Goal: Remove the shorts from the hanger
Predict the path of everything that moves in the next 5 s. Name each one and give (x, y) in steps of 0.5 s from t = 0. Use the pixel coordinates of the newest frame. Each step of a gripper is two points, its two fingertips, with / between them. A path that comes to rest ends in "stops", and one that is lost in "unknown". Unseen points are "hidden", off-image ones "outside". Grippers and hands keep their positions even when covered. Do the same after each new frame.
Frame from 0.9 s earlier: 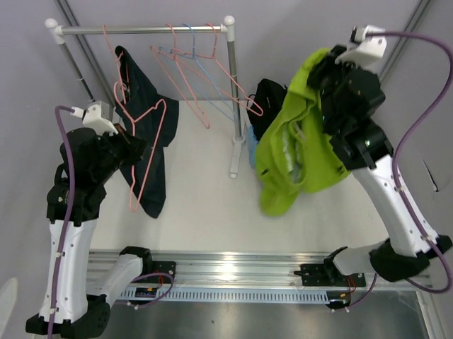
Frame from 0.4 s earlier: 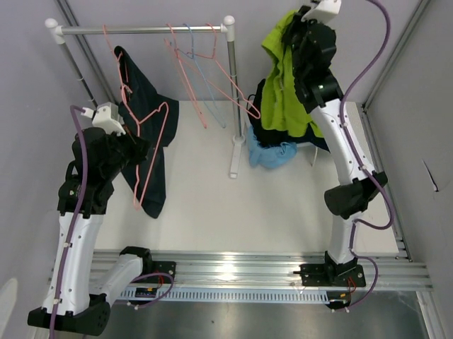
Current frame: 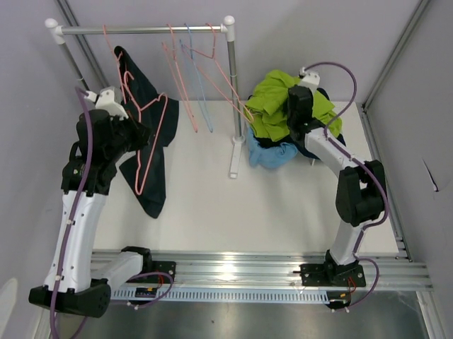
lime green shorts: (290, 107) (291, 114) (292, 119) stops
dark grey shorts: (147, 133) (147, 133) (146, 132) (146, 131) (146, 131) (146, 131) (145, 119) (141, 126) (139, 130) (151, 146) (165, 171)
pink wire hanger: (145, 130) (152, 96) (158, 71) (158, 79) (157, 78) (157, 77) (156, 77) (155, 77) (157, 76) (159, 76) (161, 75)
pink wire hanger: (120, 69) (120, 69) (120, 69) (120, 69) (120, 69) (120, 69) (120, 57) (115, 60) (105, 69) (109, 91) (121, 131)
robot's left gripper: (150, 129)/(150, 129) (146, 81)/(146, 81) (163, 70)/(163, 70) (136, 83)/(158, 77) (101, 82)/(127, 74) (124, 81)/(126, 81) (124, 69)/(124, 69) (116, 74)/(116, 74) (116, 84)/(116, 84) (114, 96)/(114, 96) (126, 130)/(126, 130)
robot's right gripper: (295, 99)/(295, 99) (297, 132)/(319, 142) (270, 170)/(294, 173) (270, 175)/(294, 177) (272, 181)/(298, 182) (277, 183)/(303, 185) (259, 182)/(285, 179) (140, 167)/(170, 150) (116, 180)/(139, 166) (169, 232)/(169, 231) (154, 174)/(154, 173)

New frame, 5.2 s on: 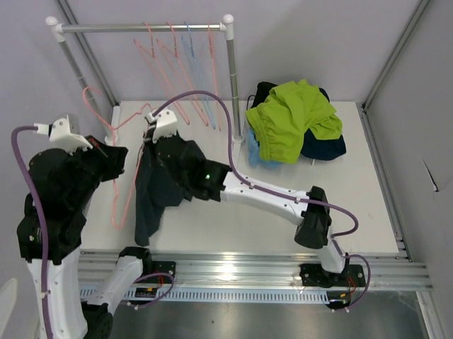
dark grey shorts: (164, 180) (214, 170) (275, 110) (288, 95) (283, 117) (281, 123) stops
pink wire hanger: (123, 154) (121, 147) (131, 149) (136, 152) (130, 131) (122, 92) (138, 67) (142, 79) (143, 75) stops
robot's left gripper: (126, 147)/(126, 147) (115, 134)/(115, 134) (130, 147)/(130, 147) (137, 150)/(137, 150) (132, 134)/(132, 134) (119, 81)/(119, 81) (138, 51)/(138, 51) (143, 81)/(147, 80) (127, 83)/(154, 76) (124, 149)/(151, 147) (127, 173)/(154, 175)
robot's right gripper: (148, 142)/(148, 142) (189, 178)/(189, 178) (297, 29)/(297, 29) (308, 7)/(308, 7) (301, 122)/(302, 122) (301, 112)/(325, 123) (307, 148)/(330, 157) (299, 157)/(323, 164) (297, 161)/(320, 167) (301, 146)/(327, 147) (313, 162)/(338, 156)

